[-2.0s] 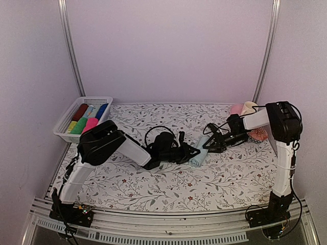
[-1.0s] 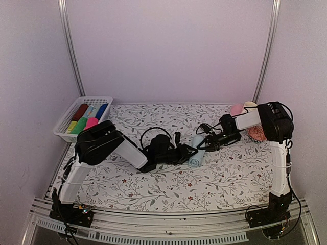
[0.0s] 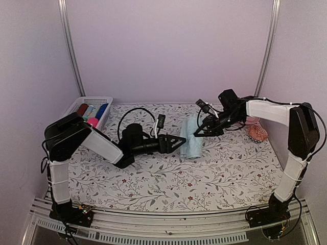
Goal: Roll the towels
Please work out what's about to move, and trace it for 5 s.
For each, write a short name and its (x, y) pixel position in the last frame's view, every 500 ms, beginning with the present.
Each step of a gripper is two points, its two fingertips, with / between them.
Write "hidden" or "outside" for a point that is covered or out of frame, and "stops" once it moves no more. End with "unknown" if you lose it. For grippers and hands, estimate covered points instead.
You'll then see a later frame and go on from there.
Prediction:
light blue rolled towel: (192, 137) (192, 136) (192, 137) (192, 139) (186, 137) (152, 122) (102, 103) (87, 117) (89, 121) stops
robot's left gripper: (178, 139)/(185, 140) (188, 143)/(190, 145) (191, 145)/(195, 147) (193, 147)/(197, 149) (191, 149)/(193, 149) (157, 130)/(161, 130) (100, 104)/(103, 105) (85, 122)/(88, 122) (90, 128)/(93, 129) (85, 127)/(95, 129) (81, 126)/(93, 129)
robot's right gripper: (194, 135)/(194, 134) (194, 136)/(194, 135) (193, 137)/(193, 136) (190, 139)/(191, 138) (189, 141)/(191, 136) (195, 136)/(200, 127) (196, 136)/(201, 127) (196, 136)/(201, 127) (196, 137)/(201, 128) (195, 139)/(200, 129) (194, 139)/(199, 129)

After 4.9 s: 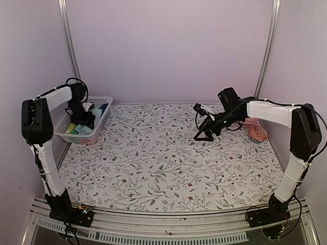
robot's left gripper: (82, 126)/(93, 129) (76, 120)/(90, 124) (80, 119)/(92, 122) (79, 120)/(88, 123) (73, 123)/(81, 125) (70, 126)/(79, 129) (65, 122)/(75, 126) (70, 110)/(82, 113) (78, 114)/(88, 118) (82, 111)/(87, 112) (85, 115)/(88, 117)

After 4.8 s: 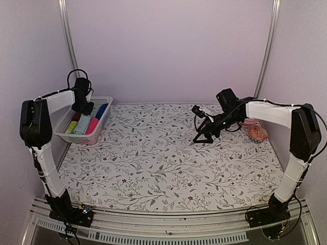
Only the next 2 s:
robot's left gripper: (83, 110)/(87, 112) (83, 115)/(89, 117) (75, 105)/(91, 108) (95, 108)/(113, 112) (97, 115)/(116, 120)
robot's right gripper: (194, 142)/(198, 132) (193, 142)/(197, 132) (195, 142)/(200, 132) (226, 118)/(237, 108) (242, 129)/(257, 117)

